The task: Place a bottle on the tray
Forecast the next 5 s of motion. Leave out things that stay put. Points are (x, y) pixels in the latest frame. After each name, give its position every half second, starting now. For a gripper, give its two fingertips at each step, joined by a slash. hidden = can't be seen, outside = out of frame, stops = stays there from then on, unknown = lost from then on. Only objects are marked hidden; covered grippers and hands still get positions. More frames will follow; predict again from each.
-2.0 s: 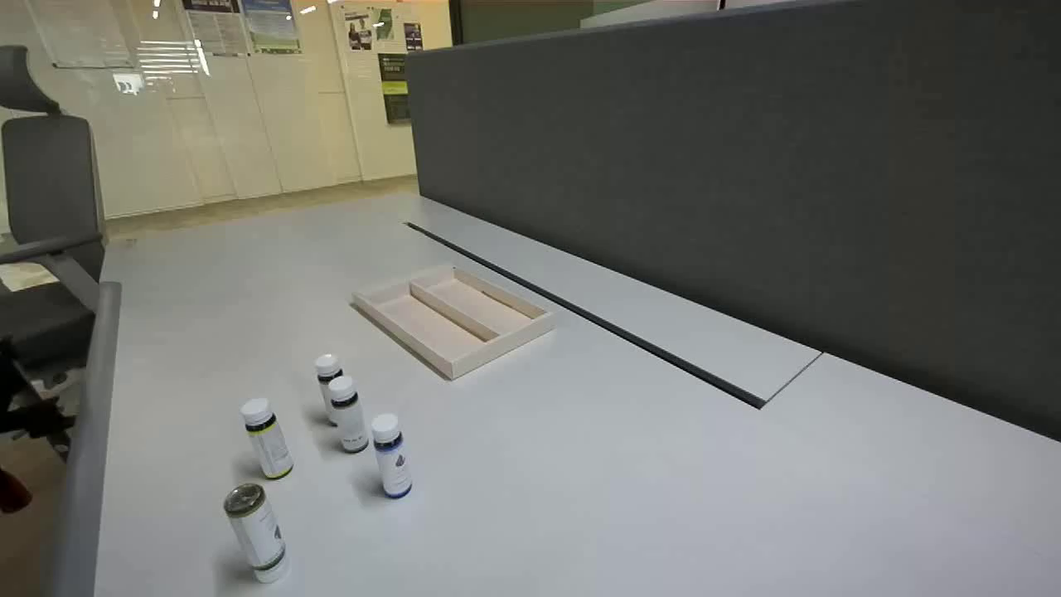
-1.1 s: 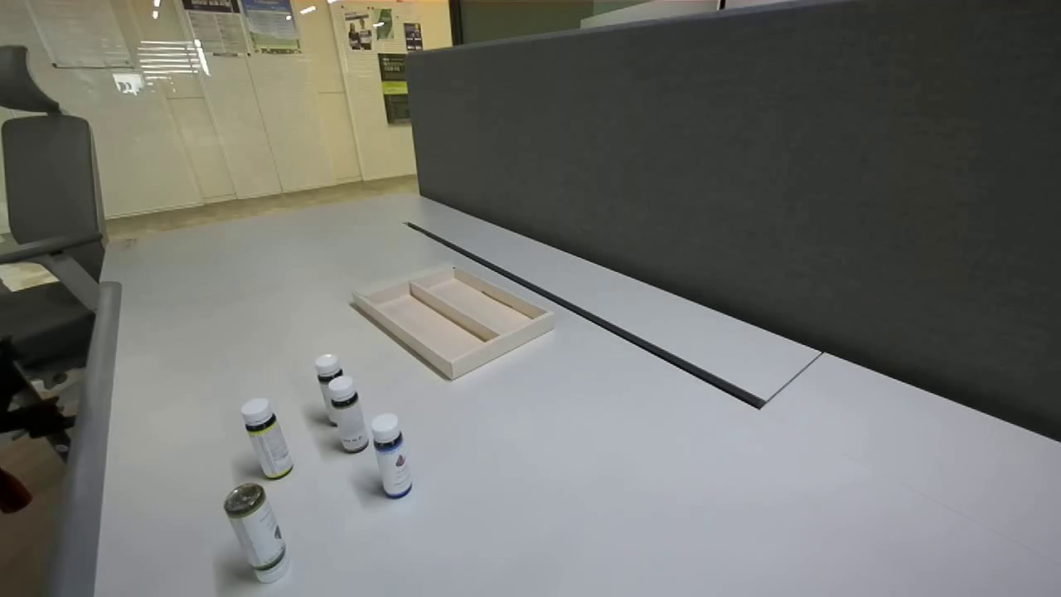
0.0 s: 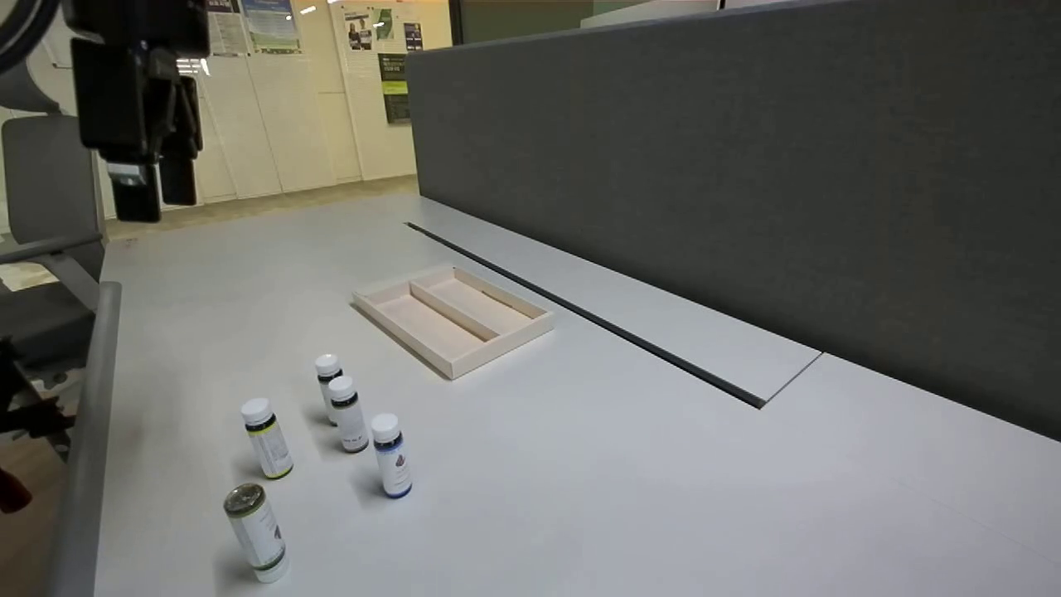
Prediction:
yellow paint bottle with white cap: (267, 439) (267, 439) (267, 439) (267, 439) (267, 439) (270, 433) (285, 398) (319, 324) (379, 260) (410, 269) (417, 258)
gripper: (147, 217)/(181, 203) (176, 215)/(201, 201) (240, 329)/(253, 292) (227, 406)/(243, 358) (239, 445)/(253, 393) (262, 454)/(268, 421) (268, 438)/(272, 422) (319, 333)/(320, 319) (386, 264)/(385, 251) (414, 276)/(413, 264) (412, 272)/(411, 260)

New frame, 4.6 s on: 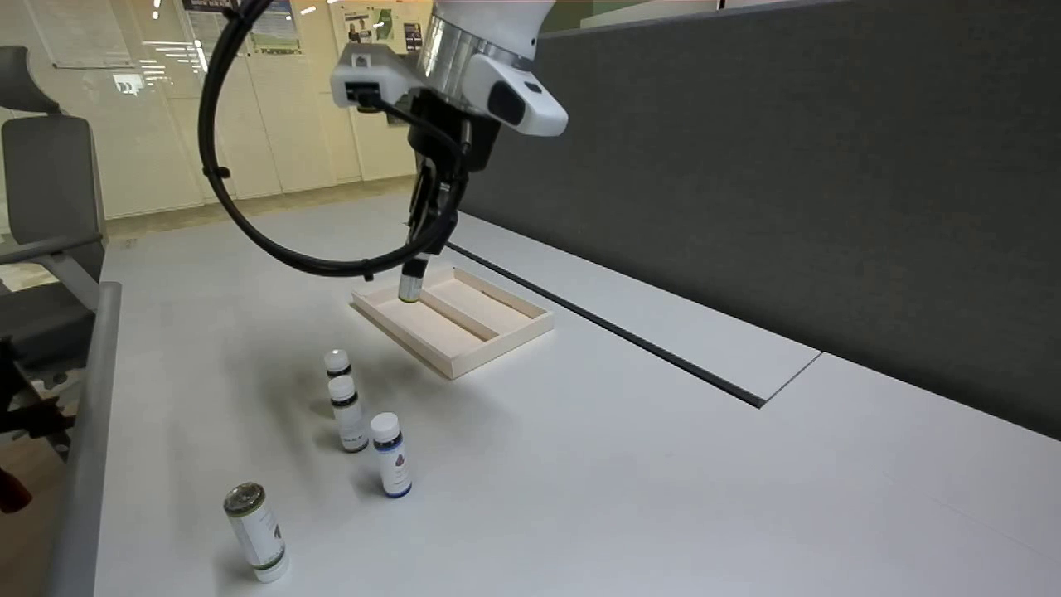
yellow paint bottle with white cap: (416, 270) (417, 254) (417, 239) (411, 244) (400, 258) (394, 260) (396, 259) (397, 266) (392, 279) (399, 295) (414, 311)
gripper: (414, 276)/(413, 263) (413, 263)/(411, 251) (428, 228)/(424, 220) (414, 247)/(409, 239) (401, 264)/(394, 257) (396, 264)/(389, 257) (399, 262)/(392, 255) (402, 268)/(396, 261) (392, 282)/(386, 275) (396, 292)/(384, 278) (419, 285)/(396, 263)

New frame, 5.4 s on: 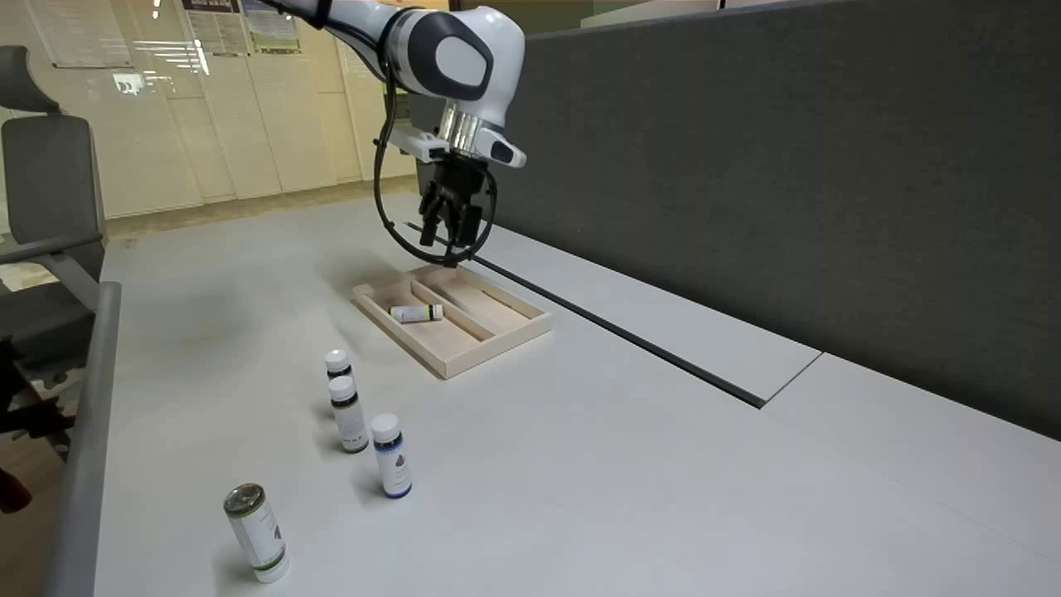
gripper: (449, 268)/(426, 248) (460, 272)/(446, 249) (451, 308)/(446, 278) (417, 308)/(415, 277) (413, 302)/(412, 271) (419, 303)/(417, 272) (421, 314)/(418, 283) (421, 320)/(417, 295) (418, 318)/(415, 309) (418, 317)/(412, 309) (414, 312)/(406, 306)

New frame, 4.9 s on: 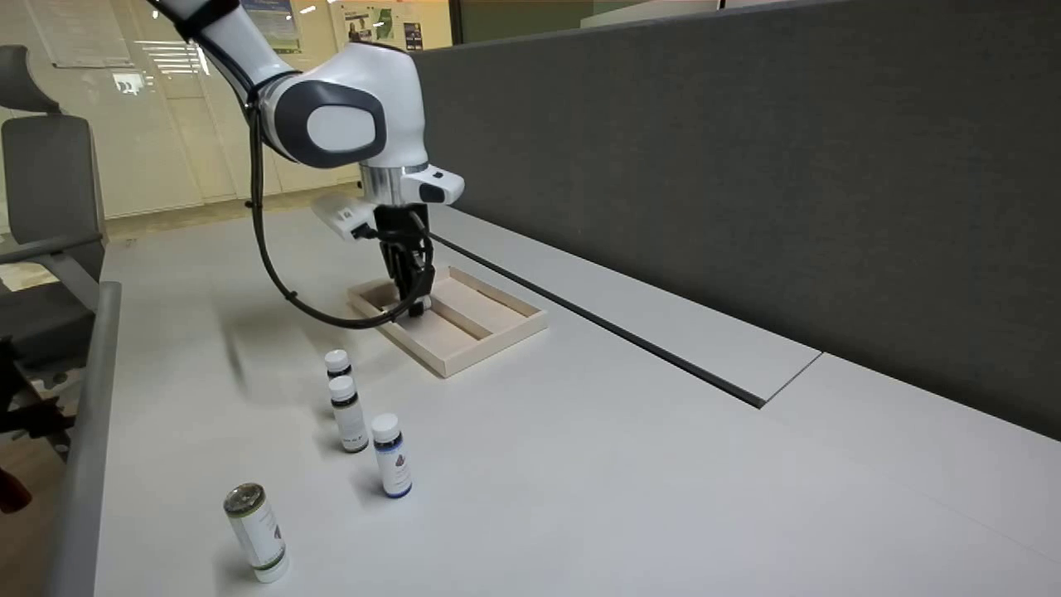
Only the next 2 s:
yellow paint bottle with white cap: (406, 305) (394, 298) (386, 295) stops
gripper: (417, 314)/(409, 308) (404, 306)/(396, 300) (397, 301)/(389, 295) (402, 299)/(384, 286) (405, 276)/(378, 255)

